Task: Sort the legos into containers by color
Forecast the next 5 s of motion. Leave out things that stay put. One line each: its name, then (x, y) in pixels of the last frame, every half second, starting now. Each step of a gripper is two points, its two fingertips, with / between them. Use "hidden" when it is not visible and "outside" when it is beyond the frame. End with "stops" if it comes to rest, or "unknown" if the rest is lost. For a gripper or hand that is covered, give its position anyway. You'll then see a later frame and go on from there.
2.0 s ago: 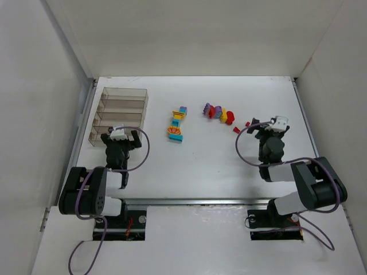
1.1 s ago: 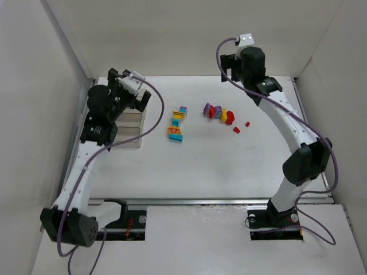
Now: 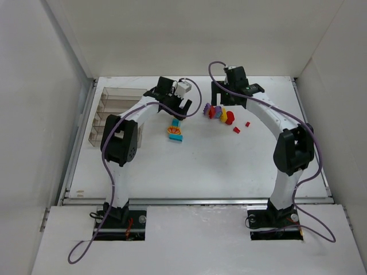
purple brick: hidden hidden hidden hidden (195, 95) (199, 101) (200, 102) (200, 101) (200, 93) (207, 80) (215, 85)
small teal brick: hidden hidden hidden hidden (192, 99) (193, 104) (195, 105) (194, 106) (190, 110) (184, 119) hidden
yellow brick with black stripes: hidden hidden hidden hidden (187, 101) (189, 106) (190, 106) (190, 106) (187, 113) (182, 122) hidden
teal and orange brick stack: (175, 131) (175, 131) (176, 131) (179, 132) (174, 121) (176, 126) (176, 127) (177, 128) (179, 135) (172, 142) (164, 148)
robot's left gripper: (172, 108)/(186, 117) (172, 111)/(186, 120) (176, 113)/(185, 118) (185, 111)/(191, 119) (190, 96)/(191, 107) (194, 101)/(193, 113) (196, 101)/(195, 115) (196, 101)/(194, 114) (191, 109)/(191, 120) (179, 119)/(182, 128) (168, 128)/(174, 136)
robot's right gripper: (213, 103)/(231, 102) (212, 104)/(229, 103) (211, 104)/(228, 103) (209, 101)/(226, 99) (215, 95)/(228, 81) (206, 103)/(210, 87) (203, 109)/(203, 95) (201, 107)/(201, 102) (203, 98)/(204, 94) (208, 86)/(212, 83) (215, 90)/(221, 89)

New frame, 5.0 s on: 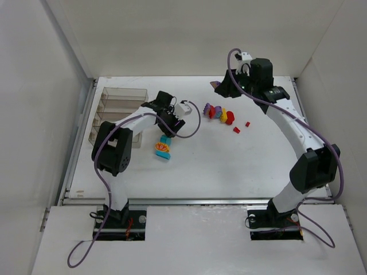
purple brick: (216, 85) (212, 92) (209, 94) hidden hidden hidden hidden hidden (131, 101) hidden hidden
robot's left gripper: (168, 128)/(174, 136) (173, 113)/(181, 129) (186, 88)/(186, 112) (197, 98)/(194, 110) (195, 102)/(194, 107) (169, 103)/(171, 108) (135, 92)/(139, 95) (130, 87)/(134, 90) (127, 86)/(136, 92) (151, 85)/(164, 99) (159, 76)/(174, 90)
robot's right gripper: (215, 90)/(221, 89) (213, 97)/(218, 95) (204, 103)/(208, 100) (194, 109)/(198, 106) (192, 112)/(200, 106) (206, 96)/(220, 94) (200, 90)/(213, 90) (199, 88)/(213, 89) (199, 84)/(213, 84) (201, 90)/(215, 89) (205, 96)/(220, 94)

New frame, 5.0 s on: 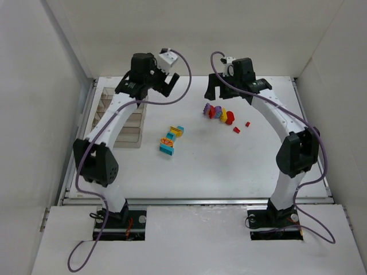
small teal brick: (180, 129) hidden hidden hidden hidden (192, 95) (194, 96) (195, 97) (200, 97) (210, 93) (210, 98)
teal and orange brick stack: (167, 144) (167, 144) (167, 143) (166, 140) (166, 129) (170, 115) (173, 115) (173, 116) (171, 123) (163, 140) (161, 156)
robot's left gripper: (156, 72)/(173, 86) (177, 118)/(189, 133) (168, 129)/(182, 140) (172, 133)/(177, 137) (173, 107)/(178, 112) (180, 95)/(185, 101) (183, 94)/(189, 100) (182, 93)/(187, 99) (179, 103)/(184, 109) (173, 130)/(177, 135) (170, 139)/(180, 152)
robot's right gripper: (206, 96)/(222, 94) (212, 96)/(229, 94) (210, 99)/(227, 97) (210, 103)/(226, 100) (209, 96)/(219, 94) (199, 91)/(203, 85) (191, 91)/(195, 87) (190, 92)/(192, 91) (195, 93)/(198, 93) (207, 89)/(210, 90) (205, 94)/(210, 95)

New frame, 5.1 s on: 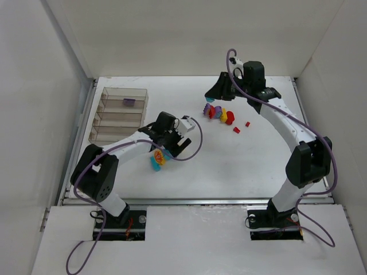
small teal brick: (210, 99) (206, 101) (201, 103) (200, 104) hidden hidden hidden hidden hidden hidden (131, 109)
robot's left gripper: (170, 137)/(181, 151) (181, 98)/(193, 118) (190, 94)/(200, 113) (195, 93)/(203, 108) (197, 99)/(201, 105) (184, 105)/(188, 110) (132, 102)/(138, 103) (124, 104)/(130, 105) (121, 106)/(135, 108) (164, 107)/(177, 122) (173, 143)/(182, 160)
robot's right gripper: (205, 94)/(210, 95) (199, 96)/(203, 96) (194, 99)/(198, 98) (194, 100)/(197, 99) (193, 99)/(197, 99) (201, 93)/(212, 94) (204, 87)/(217, 91) (203, 90)/(216, 94) (204, 90)/(217, 93) (206, 100)/(219, 102) (202, 121)/(216, 120)

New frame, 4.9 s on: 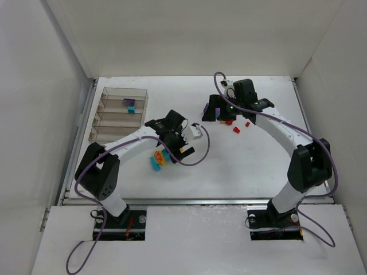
yellow brick with black stripes: (177, 147) hidden hidden hidden hidden (181, 105) (181, 103) (181, 100) (181, 100) (170, 105) (141, 111)
small yellow brick: hidden hidden hidden hidden hidden (184, 107) (184, 105) (185, 102) (185, 101) (191, 101) (198, 101)
robot's left gripper: (172, 142)/(180, 160) (170, 142)/(180, 155) (169, 141)/(179, 152) (175, 141)/(177, 144) (175, 139)/(177, 142) (184, 107)/(187, 109) (178, 88)/(181, 89) (181, 92)/(184, 92) (181, 93)/(184, 94) (166, 98)/(169, 98) (144, 103)/(147, 103)
robot's right gripper: (203, 119)/(217, 118) (202, 120)/(217, 119) (201, 118)/(215, 117) (201, 119)/(215, 117) (202, 116)/(217, 114) (207, 105)/(219, 96) (184, 119)/(195, 106) (182, 107)/(194, 98) (183, 105)/(189, 100) (192, 110)/(198, 104) (195, 107)/(201, 102)

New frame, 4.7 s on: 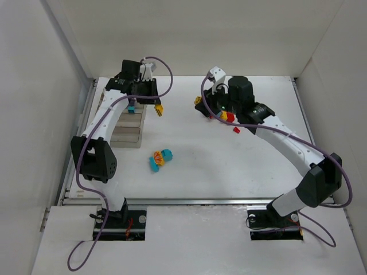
yellow brick with black stripes: (159, 109) (131, 113) (121, 117) (123, 120) (127, 125) hidden hidden hidden hidden hidden hidden
small yellow brick: (198, 101) (197, 101) (196, 102) (196, 103) (194, 105) (190, 95) (183, 93) (180, 96) (178, 100) (171, 110) hidden
robot's left gripper: (158, 103)/(161, 103) (130, 106)/(134, 105) (118, 111)/(122, 111) (120, 113)/(123, 112) (120, 116)/(135, 116) (146, 82)/(158, 101) (175, 91)/(181, 112) (179, 95)/(182, 104) (179, 95)/(181, 102) (170, 105)/(173, 113) (146, 112)/(152, 116)
robot's right gripper: (195, 106)/(201, 101) (195, 107)/(201, 103) (194, 109)/(200, 104) (193, 109)/(199, 104) (191, 112)/(197, 107) (187, 93)/(190, 89) (180, 99)/(183, 96) (177, 103)/(180, 100) (175, 106)/(180, 99) (184, 101)/(194, 96) (200, 89)/(213, 87)

